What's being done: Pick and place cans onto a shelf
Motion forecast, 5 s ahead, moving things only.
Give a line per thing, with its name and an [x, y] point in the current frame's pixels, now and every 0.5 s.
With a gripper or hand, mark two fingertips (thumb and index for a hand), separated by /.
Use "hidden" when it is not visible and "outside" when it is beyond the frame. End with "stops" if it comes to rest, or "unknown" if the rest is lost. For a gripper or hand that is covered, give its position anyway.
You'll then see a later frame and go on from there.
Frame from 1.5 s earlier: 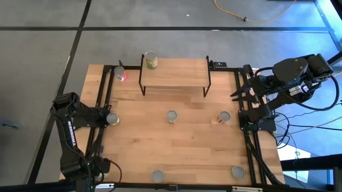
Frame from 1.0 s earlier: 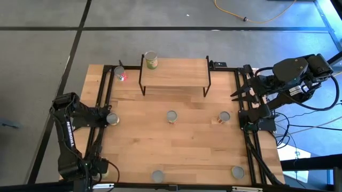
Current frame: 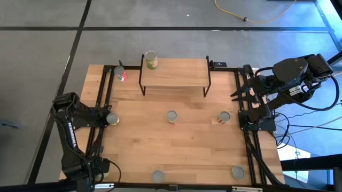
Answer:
yellow-green labelled can: [101, 175] [101, 175] [101, 175] [101, 175] hidden [119, 152] [130, 148] [142, 148] [154, 147] stops
robot's left gripper: [100, 165]/[99, 167] [100, 165]/[99, 167] [100, 165]/[100, 167] [100, 165]/[100, 166] [108, 161]/[108, 161] [128, 149]/[128, 149] [149, 137]/[149, 137] [150, 135]/[150, 135] [149, 137]/[149, 137] [149, 138]/[150, 140] [149, 139]/[150, 140]

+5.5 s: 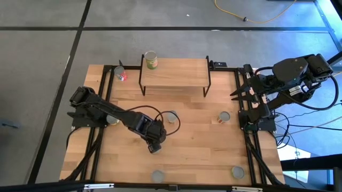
robot's left gripper: [153, 138]/[154, 139] [152, 127]/[153, 129] [136, 116]/[137, 117] [127, 122]/[127, 124] [123, 128]/[123, 130] stops
robot's right gripper: [231, 100]/[230, 96] [221, 105]/[220, 101] [205, 114]/[204, 111] [185, 130]/[184, 128] [170, 147]/[168, 146] [163, 153]/[161, 152] [159, 154]/[157, 153] [159, 153]/[156, 151] stops

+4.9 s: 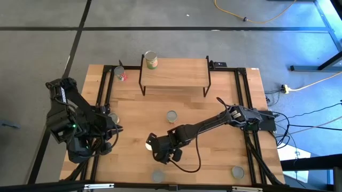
yellow-green labelled can: [152, 146] [152, 145] [152, 145] [151, 146] [151, 142] [151, 138] [152, 134] [156, 117] [161, 90] [165, 75] [167, 72]
robot's left gripper: [122, 128]/[123, 130] [122, 128]/[123, 130] [122, 128]/[123, 130] [122, 128]/[123, 130] [122, 128]/[123, 130] [122, 128]/[123, 130] [122, 128]/[123, 130] [122, 128]/[123, 130] [123, 127]/[123, 129] [124, 125]/[125, 127] [126, 122]/[126, 124]
robot's right gripper: [158, 153]/[155, 151] [157, 148]/[154, 146] [158, 150]/[155, 148] [157, 150]/[154, 148] [154, 147]/[154, 147] [155, 145]/[154, 145] [155, 138]/[155, 138] [158, 123]/[158, 123] [160, 94]/[160, 94] [165, 75]/[165, 75] [168, 71]/[168, 71]

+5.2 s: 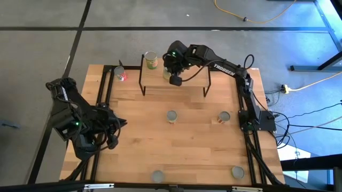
yellow-green labelled can: [168, 71] [170, 73] [170, 73] [170, 73] [170, 72] [170, 72] [167, 73] [163, 74] [160, 75] [155, 76] [151, 74]
robot's right gripper: [168, 71]/[168, 71] [169, 73]/[169, 72] [169, 73]/[169, 72] [169, 73]/[169, 72] [175, 66]/[175, 66] [184, 68]/[184, 68] [176, 74]/[176, 74] [172, 77]/[172, 76] [166, 76]/[166, 76] [161, 79]/[161, 79] [158, 79]/[158, 79]

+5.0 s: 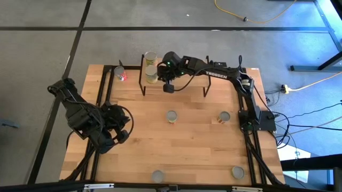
robot's left gripper: [129, 118]/[130, 119] [127, 121]/[128, 122] [126, 122]/[127, 124] [126, 125]/[127, 127] [132, 110]/[133, 112] [133, 85]/[134, 86] [123, 71]/[125, 72] [118, 68]/[120, 68] [120, 66]/[122, 66] stops
robot's right gripper: [158, 79]/[158, 79] [160, 81]/[160, 81] [171, 89]/[171, 89] [193, 104]/[193, 104] [210, 99]/[210, 99] [211, 95]/[211, 95] [227, 86]/[227, 86] [232, 82]/[232, 82] stops

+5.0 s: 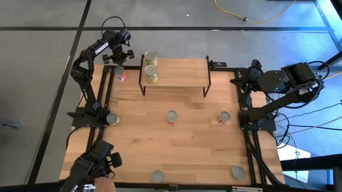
red labelled can: [121, 74] [121, 74] [121, 74] [121, 74] [121, 74] [120, 75] [120, 76] [124, 84] [126, 89] [121, 88] [115, 84]
wooden shelf with black legs: [175, 74] [175, 74] [175, 74] [175, 74] [175, 74] [175, 74] [175, 74] [178, 74] [181, 75] stops
human hand: [97, 179]/[109, 174] [97, 180]/[110, 175] [98, 181]/[111, 176] [99, 182]/[112, 177] [100, 182]/[113, 178] [99, 186]/[111, 182] outside outside outside outside outside
robot's left gripper: [120, 65]/[121, 64] [121, 66]/[122, 66] [121, 71]/[122, 70] [122, 69]/[123, 68] [123, 69]/[124, 68] [121, 73]/[123, 73] [123, 75]/[123, 75] [128, 82]/[128, 82] [131, 89]/[131, 89] [124, 86]/[124, 86] [116, 82]/[116, 82]

